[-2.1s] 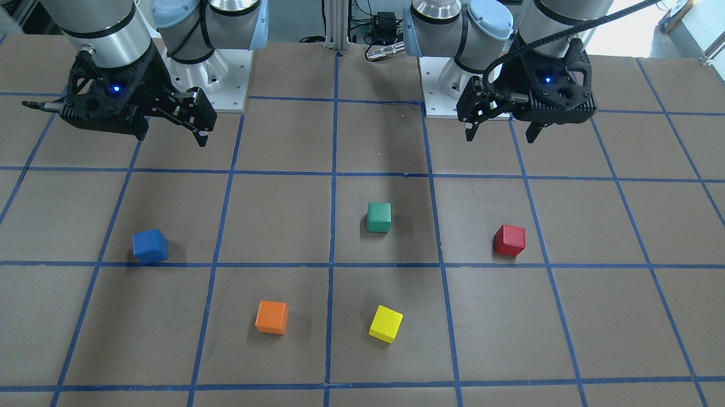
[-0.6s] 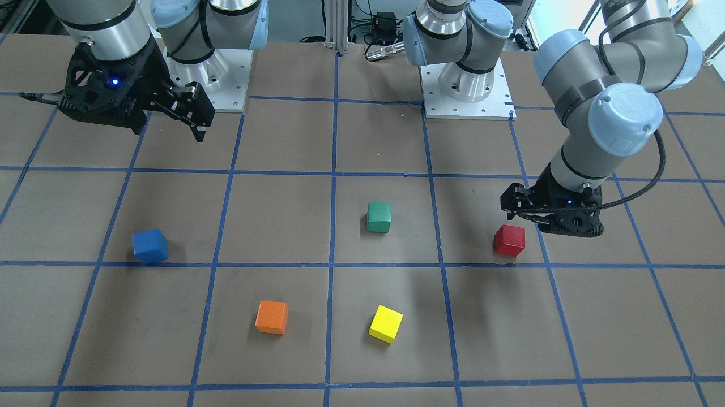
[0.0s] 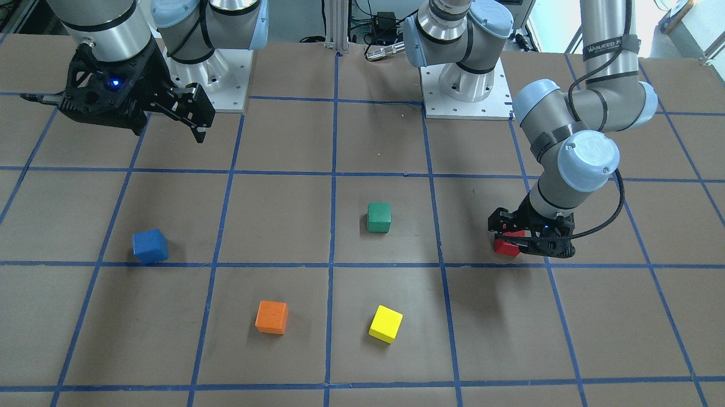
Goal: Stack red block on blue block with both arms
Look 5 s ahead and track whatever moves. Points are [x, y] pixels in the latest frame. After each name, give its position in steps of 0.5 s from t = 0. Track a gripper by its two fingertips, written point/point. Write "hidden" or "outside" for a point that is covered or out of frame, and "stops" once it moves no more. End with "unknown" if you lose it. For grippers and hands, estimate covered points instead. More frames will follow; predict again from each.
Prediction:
red block: [510, 240] [510, 241] [481, 246] [435, 252] [408, 256] hidden hidden hidden [332, 258] stops
robot's left gripper: [538, 239]/[497, 235] [530, 244]/[493, 239] [524, 249]/[501, 245] [487, 258]/[461, 255] [387, 253]/[361, 251] [349, 257]/[324, 254] [344, 261]/[319, 258] [378, 262]/[332, 257] [478, 219]/[425, 212] [519, 160]/[462, 156] [510, 157]/[455, 155]
robot's right gripper: [200, 139]/[144, 132] [200, 139]/[144, 132] [200, 139]/[144, 132] [200, 139]/[144, 132] [199, 139]/[143, 132] [199, 139]/[143, 132] [199, 139]/[143, 133] [197, 149]/[140, 143] [206, 176]/[151, 170] [252, 215]/[200, 212] [313, 236]/[266, 232]

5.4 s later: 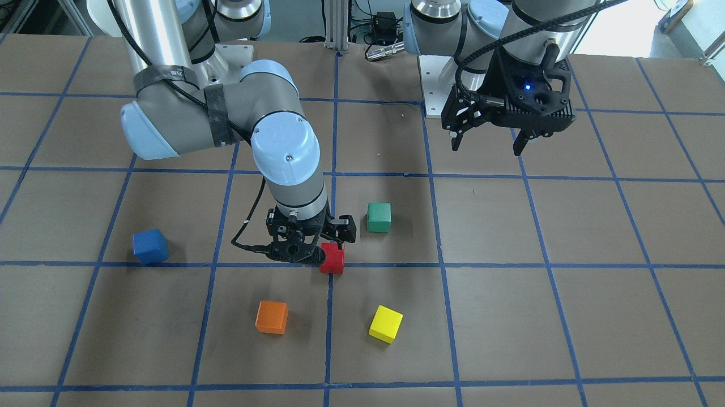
red block: [332, 258] [332, 258] [332, 260] [323, 260] [287, 255] [249, 250] [174, 227] [148, 233] [139, 240] stops
robot's right gripper: [337, 244]/[293, 240] [350, 252]/[308, 249] [350, 255]/[309, 252] [342, 257]/[315, 254] [332, 257]/[307, 253] [265, 247]/[238, 242] [191, 222]/[163, 221] [153, 225]/[125, 229] [154, 234]/[127, 239] stops

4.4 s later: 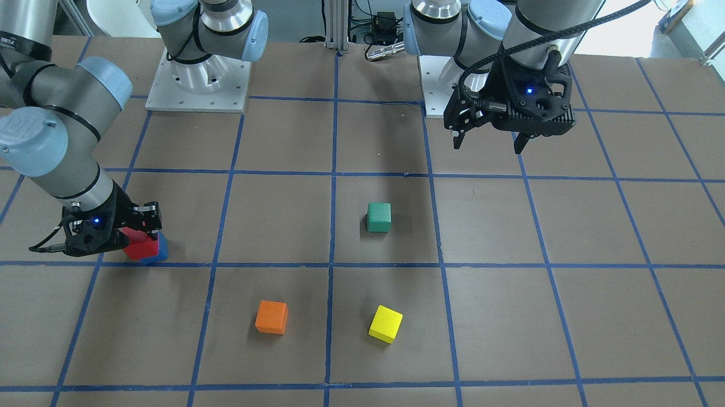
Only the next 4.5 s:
robot's right gripper: [154, 236]/[126, 242] [150, 236]/[123, 241] [151, 234]/[124, 239] [152, 233]/[125, 239] [152, 233]/[124, 239] [155, 227]/[111, 236] [145, 216]/[96, 224] [122, 184]/[65, 186] [179, 160]/[121, 155] [200, 152]/[143, 148]

